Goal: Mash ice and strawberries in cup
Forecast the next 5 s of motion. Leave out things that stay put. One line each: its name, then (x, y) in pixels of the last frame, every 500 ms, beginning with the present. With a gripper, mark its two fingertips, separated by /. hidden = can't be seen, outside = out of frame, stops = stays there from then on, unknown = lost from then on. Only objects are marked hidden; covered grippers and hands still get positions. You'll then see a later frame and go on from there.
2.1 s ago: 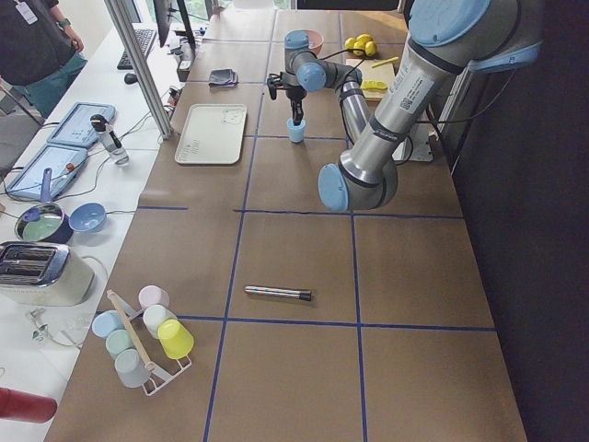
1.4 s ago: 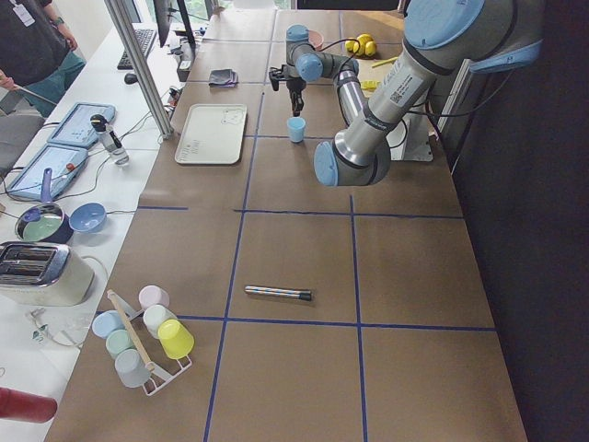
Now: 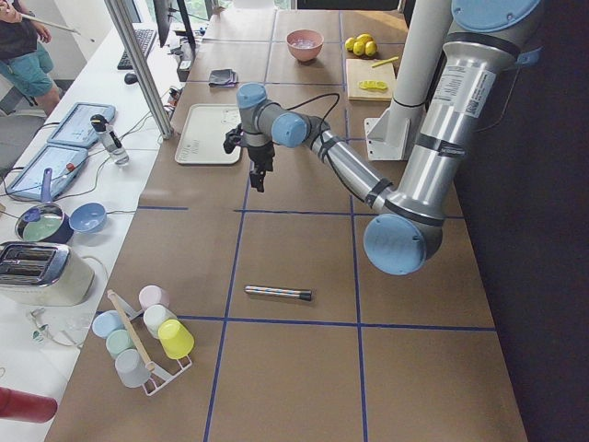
steel muddler with black tip: (279, 293) (279, 293) (279, 293) (279, 293) (279, 293) (279, 292) (273, 282) (248, 220) (242, 174) (260, 146) (278, 118)
robot's left gripper: (266, 183)/(273, 165) (249, 252)/(261, 229) (249, 289)/(259, 265) (252, 299)/(260, 275) (259, 300)/(266, 276) (260, 299)/(265, 282) (258, 289)/(261, 282) (234, 228)/(239, 221) (224, 166)/(230, 161) (250, 132)/(257, 130) (271, 102)/(278, 102)

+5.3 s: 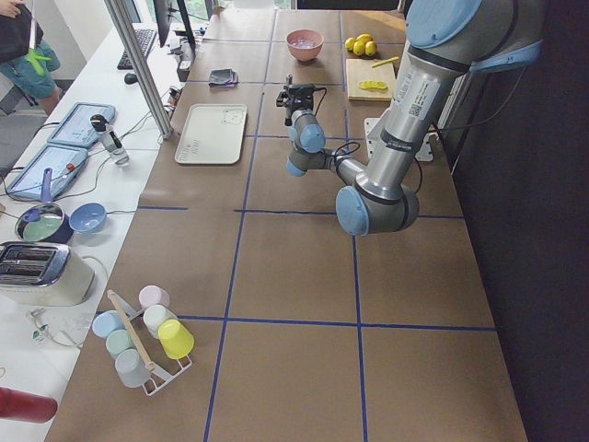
steel muddler with black tip: (290, 100) (292, 101) (294, 102) (299, 106) (300, 106) (298, 104) (297, 102) (294, 123) (290, 149) (288, 185) (285, 229)
robot's left gripper: (285, 87)/(292, 86) (287, 80)/(294, 80) (293, 89)/(299, 88) (299, 93)/(305, 92) (293, 87)/(300, 86) (282, 80)/(289, 79) (284, 82)/(290, 80) (285, 105)/(291, 102) (275, 145)/(280, 142) (268, 198)/(271, 192) (267, 250)/(269, 243)

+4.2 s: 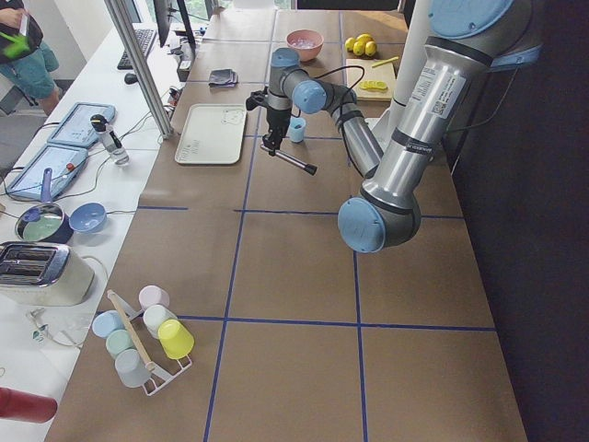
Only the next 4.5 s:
steel muddler with black tip: (289, 159) (287, 203) (284, 246) (282, 289) (282, 296) stops
robot's left gripper: (271, 162)/(274, 158) (270, 218)/(272, 212) (264, 268)/(266, 261) (264, 294)/(265, 287) (265, 300)/(267, 293) (265, 299)/(269, 277) (256, 300)/(264, 273) (258, 325)/(264, 292) (278, 338)/(282, 303) (282, 342)/(285, 306)

